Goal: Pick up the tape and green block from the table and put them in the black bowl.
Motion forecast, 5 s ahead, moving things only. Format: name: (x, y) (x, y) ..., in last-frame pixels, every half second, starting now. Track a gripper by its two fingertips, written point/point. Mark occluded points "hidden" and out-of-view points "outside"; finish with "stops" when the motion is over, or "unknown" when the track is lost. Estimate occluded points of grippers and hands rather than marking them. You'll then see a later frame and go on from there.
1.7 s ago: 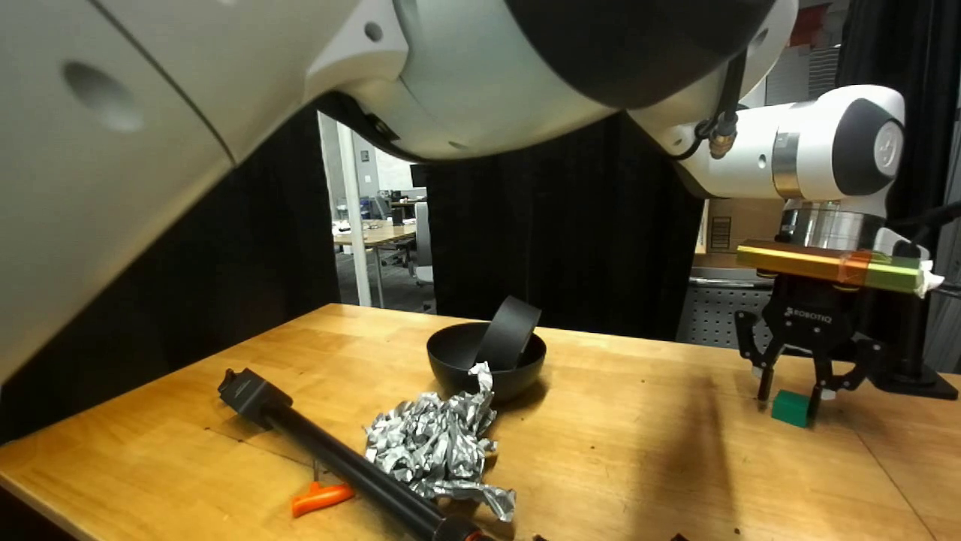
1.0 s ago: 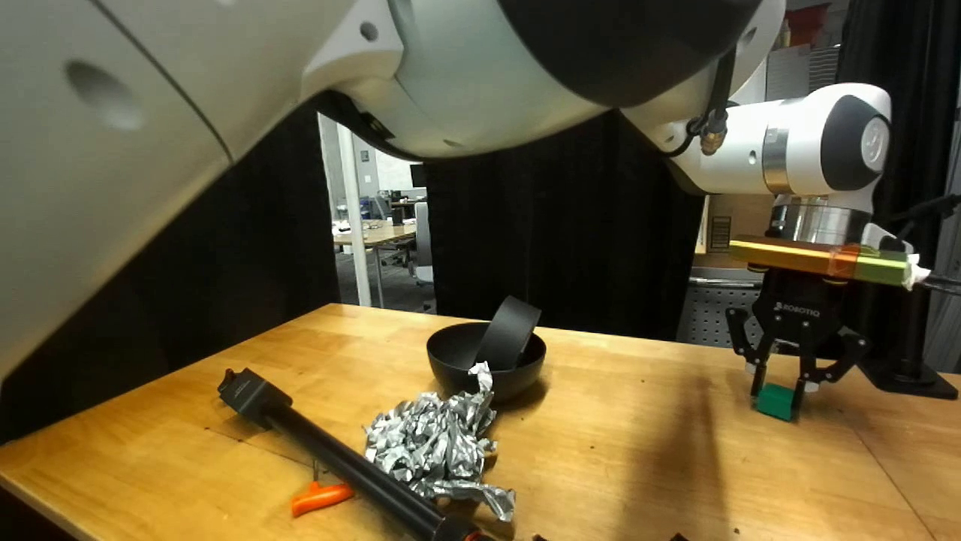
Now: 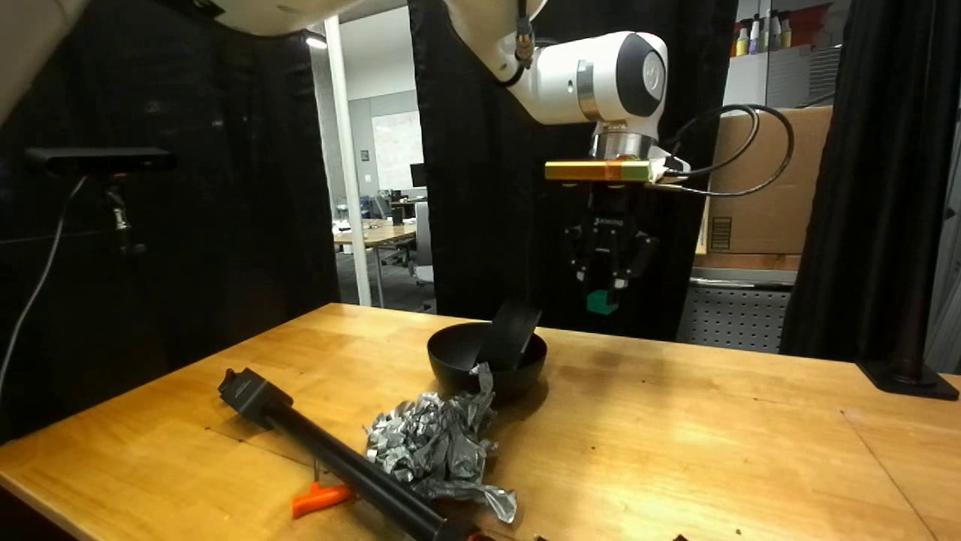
green block: (602, 302) (567, 276) (532, 271) (508, 283) (492, 300) (476, 316) (476, 336) (471, 334) (471, 321) (485, 323) hidden
black tape roll: (508, 334) (508, 334) (508, 334) (508, 334) (508, 335) (509, 335) (518, 338) (522, 340) (522, 340) (524, 341) (531, 345)
gripper: (614, 305)/(591, 301) (576, 276)/(554, 273) (539, 266)/(519, 263) (509, 284)/(489, 280) (486, 294)/(466, 291) (480, 316)/(461, 311) (484, 344)/(464, 338) (478, 342)/(459, 336) (475, 314)/(456, 311) (496, 329)/(476, 324) (509, 340)/(485, 335)

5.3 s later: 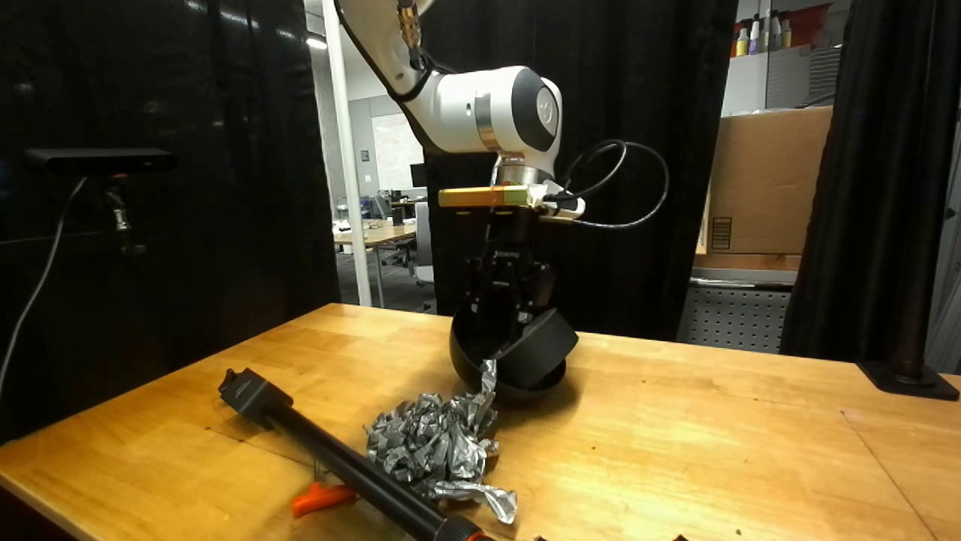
black tape roll: (536, 349) (537, 349) (538, 350) (540, 350) (538, 349) (535, 349) (533, 347) (523, 340) (512, 332) stops
gripper: (517, 340)/(483, 333) (517, 339)/(483, 332) (517, 339)/(483, 332) (529, 336)/(479, 327) (538, 320)/(485, 317) (520, 306)/(471, 305) (520, 305)/(471, 305) (515, 307)/(466, 308) (477, 304)/(428, 310) (479, 300)/(431, 306) (496, 276)/(447, 285)

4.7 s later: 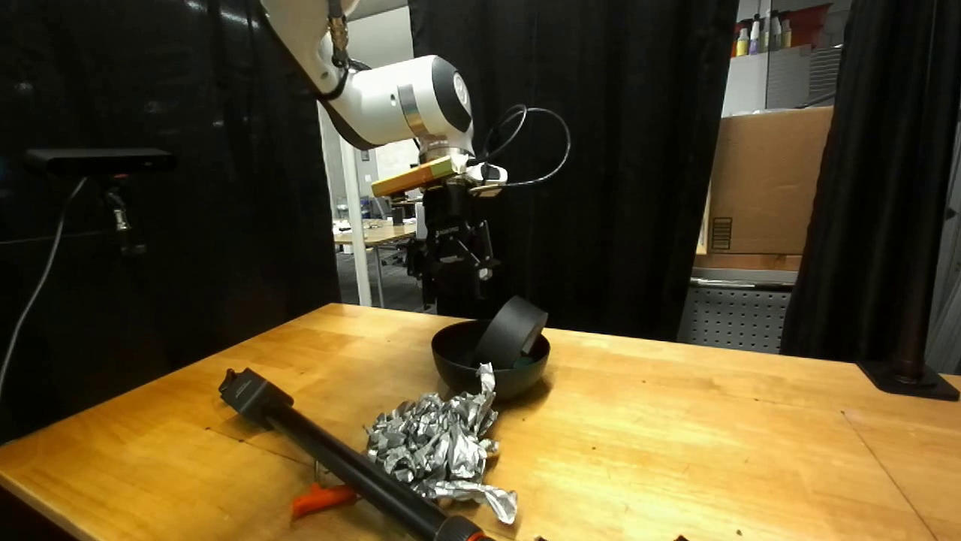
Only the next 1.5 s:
gripper: (482, 296)/(433, 303) (517, 253)/(468, 263) (597, 235)/(539, 245) (616, 253)/(555, 258)

